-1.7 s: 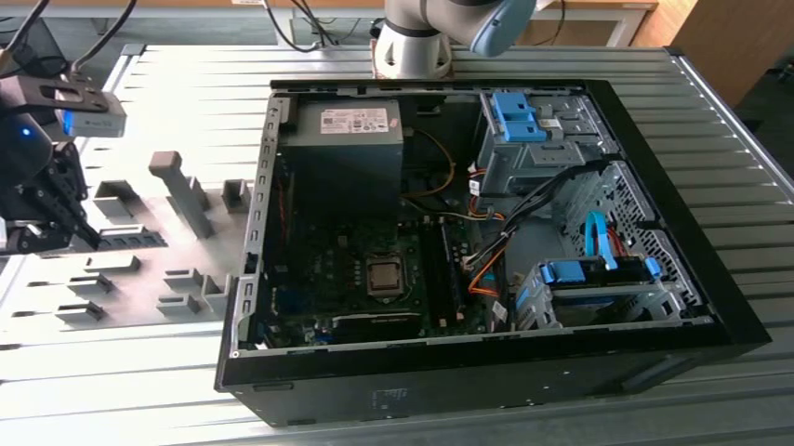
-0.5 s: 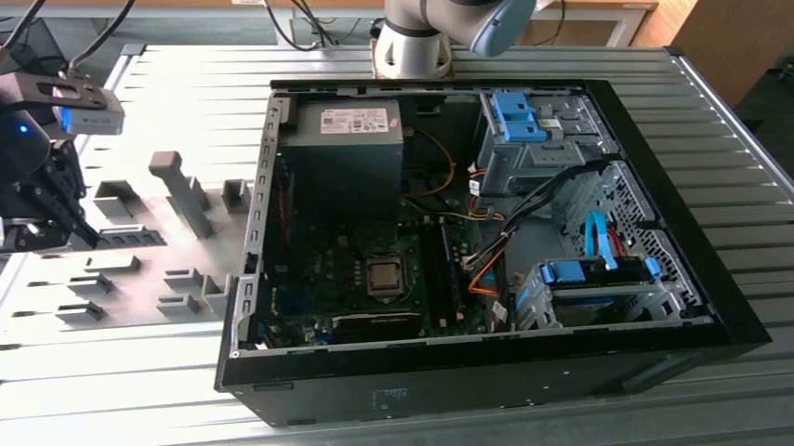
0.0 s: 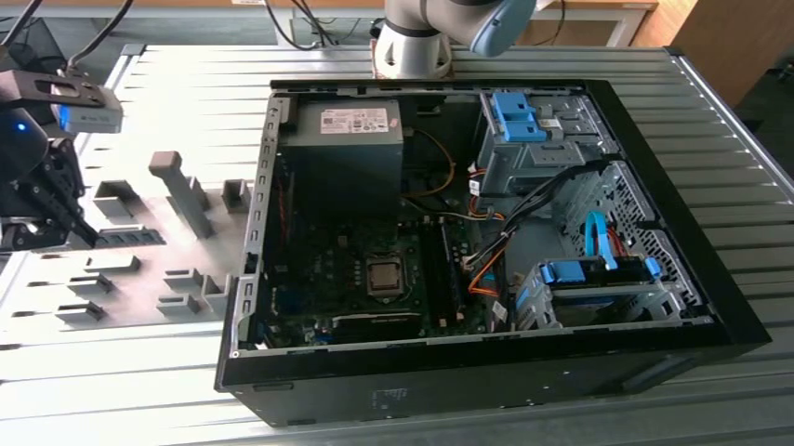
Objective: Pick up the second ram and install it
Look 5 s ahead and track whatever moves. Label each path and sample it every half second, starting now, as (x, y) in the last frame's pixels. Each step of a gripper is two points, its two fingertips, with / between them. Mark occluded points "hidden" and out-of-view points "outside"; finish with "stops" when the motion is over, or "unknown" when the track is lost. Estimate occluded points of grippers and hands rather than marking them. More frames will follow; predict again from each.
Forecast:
RAM stick: (96, 239) (92, 237) (90, 236) (88, 234) (87, 233) (86, 232) (85, 231) stops
gripper: (90, 245)/(89, 248) (88, 242)/(87, 246) (86, 240)/(84, 243) (84, 238)/(83, 242) (82, 237)/(81, 240) (81, 235)/(79, 239) stops

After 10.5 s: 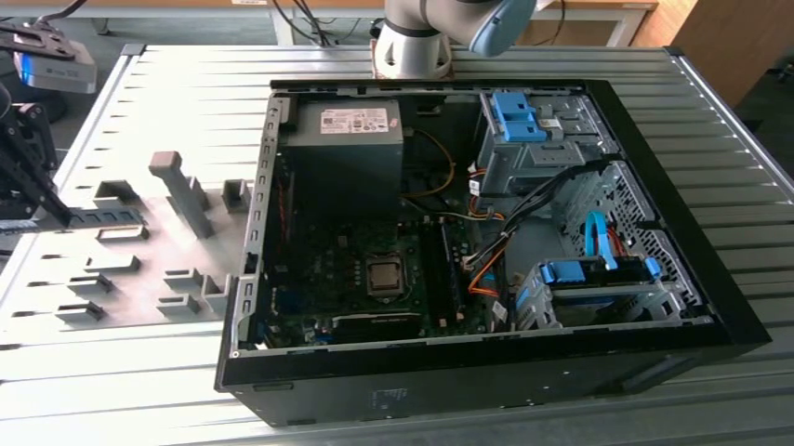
RAM stick: (68, 221) (66, 218) (64, 217) (63, 216) (60, 213) (54, 207) (47, 199) (36, 188) (24, 176) (11, 162) (2, 154)
gripper: (65, 225)/(64, 228) (63, 223)/(62, 226) (62, 221)/(60, 225) (61, 220)/(59, 224) (59, 218)/(57, 222) (54, 214)/(52, 217) (46, 205)/(44, 209) (36, 195)/(34, 198) (24, 183)/(22, 187) (12, 171)/(10, 174) (3, 162)/(1, 166)

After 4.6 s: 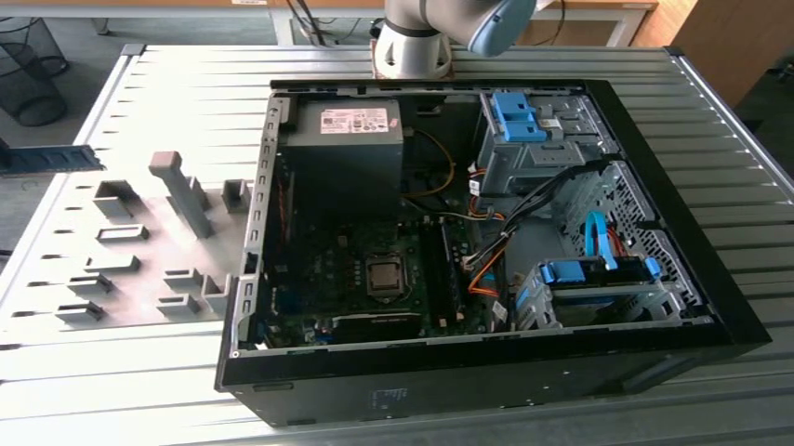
RAM stick: (9, 160) (2, 154) (2, 154) (9, 154) (18, 153) (25, 153) (32, 152) (39, 152) (45, 152) (49, 152) (53, 152)
gripper: (10, 168)/(7, 172) (3, 162)/(1, 166) (3, 162)/(1, 165) (9, 161)/(7, 165) (18, 161)/(16, 165) (26, 161)/(24, 165) (32, 161)/(30, 164) (40, 161)/(38, 164) (46, 160)/(44, 164) (51, 160)/(49, 164) (54, 160)/(52, 164)

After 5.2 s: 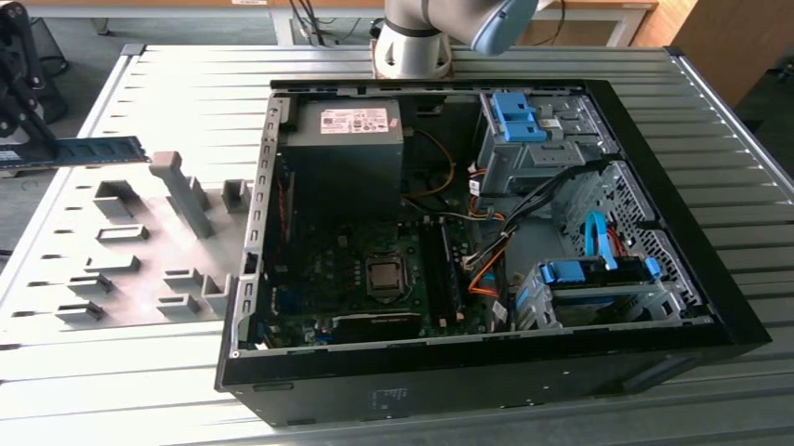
RAM stick: (55, 152) (59, 152) (63, 152) (67, 152) (71, 152) (74, 152) (76, 152) (80, 152) (83, 151) (89, 151) (92, 151)
gripper: (55, 160)/(53, 164) (60, 160)/(58, 164) (64, 160)/(62, 163) (68, 160)/(66, 163) (71, 160)/(69, 163) (74, 160)/(72, 163) (76, 159)/(74, 163) (80, 159)/(79, 163) (86, 159)/(84, 163) (91, 159)/(89, 163) (96, 159)/(94, 162)

